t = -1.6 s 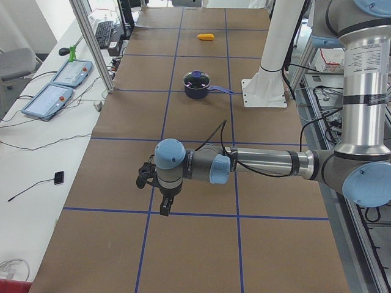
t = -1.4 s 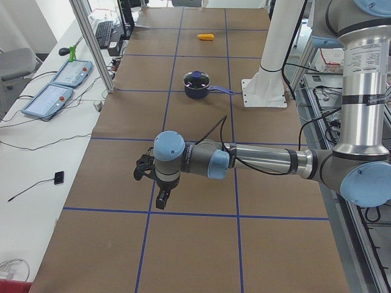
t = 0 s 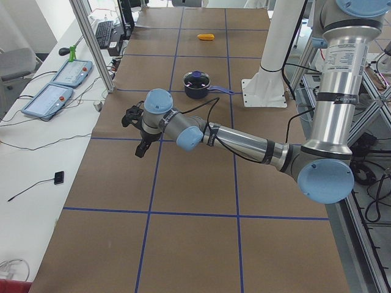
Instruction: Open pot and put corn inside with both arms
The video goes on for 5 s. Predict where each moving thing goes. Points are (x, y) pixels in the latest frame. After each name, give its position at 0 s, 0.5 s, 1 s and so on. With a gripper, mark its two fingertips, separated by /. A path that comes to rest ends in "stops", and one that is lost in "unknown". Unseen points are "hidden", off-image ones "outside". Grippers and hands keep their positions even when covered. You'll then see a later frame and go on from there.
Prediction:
glass lid with blue knob: (197, 79) hidden (197, 79) (197, 79) (197, 79) (197, 79) (196, 80) (194, 83) (191, 110) (190, 137) (191, 157)
robot's left gripper: (145, 141)/(153, 125) (158, 113)/(161, 99) (178, 93)/(180, 82) (193, 80)/(195, 70) (196, 79)/(197, 70) (196, 80)/(197, 72) (196, 76)/(197, 69) (192, 81)/(195, 75) (185, 110)/(191, 103) (189, 146)/(197, 137) (187, 172)/(195, 163)
robot's right gripper: (183, 9)/(182, 4) (183, 17)/(183, 12) (183, 20)/(184, 14) stops

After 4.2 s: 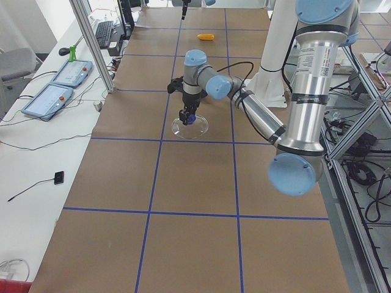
glass lid with blue knob: (190, 126) (190, 145) (191, 165) (191, 184) stops
robot's left gripper: (186, 125)/(193, 118) (188, 158)/(195, 150) (188, 177)/(195, 168) (187, 184)/(194, 174) (184, 182)/(194, 169) (171, 192)/(182, 177) (166, 213)/(176, 193) (172, 219)/(179, 196) (174, 215)/(181, 193) stops
robot's right gripper: (184, 22)/(185, 17) (184, 22)/(185, 17) (185, 22)/(185, 17) (185, 22)/(185, 17) (185, 22)/(185, 17) (185, 22)/(185, 17) (186, 23)/(186, 17) (194, 28)/(194, 22) (203, 36)/(203, 30) (207, 42)/(207, 36) (207, 42)/(206, 40)

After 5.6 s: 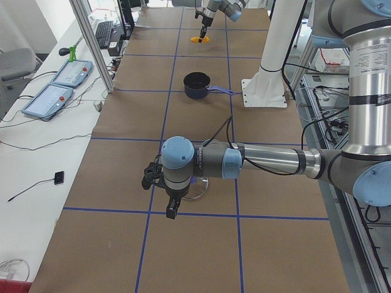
yellow corn cob: (200, 40) (197, 49) (196, 61) (196, 72) (196, 79) (197, 84) stops
robot's left gripper: (173, 214)/(181, 192) (174, 215)/(182, 193) (174, 215)/(182, 193) (174, 216)/(182, 194) (175, 216)/(182, 194) (175, 217)/(182, 194) (176, 217)/(184, 195) (176, 217)/(184, 195) (178, 218)/(185, 195) stops
robot's right gripper: (201, 44)/(201, 42) (190, 53)/(191, 51) (190, 71)/(192, 68) (197, 81)/(198, 78) (193, 79)/(196, 72) (174, 58)/(176, 51) (167, 29)/(167, 22) (179, 13)/(177, 7) (193, 4)/outside (196, 4)/outside (198, 5)/(198, 0)

